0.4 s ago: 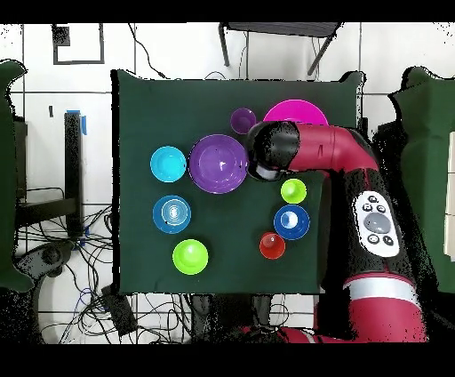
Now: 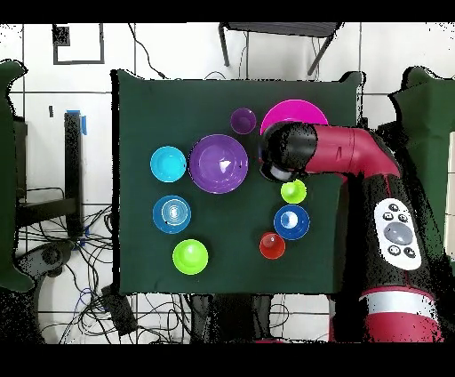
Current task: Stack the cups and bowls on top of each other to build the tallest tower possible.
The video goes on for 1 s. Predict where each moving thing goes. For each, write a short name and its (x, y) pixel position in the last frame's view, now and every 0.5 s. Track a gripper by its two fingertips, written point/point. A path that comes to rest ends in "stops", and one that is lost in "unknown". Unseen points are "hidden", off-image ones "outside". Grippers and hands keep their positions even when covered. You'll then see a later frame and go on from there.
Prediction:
gripper: (286, 160)/(300, 165) (283, 157)/(297, 162) (275, 155)/(289, 160)

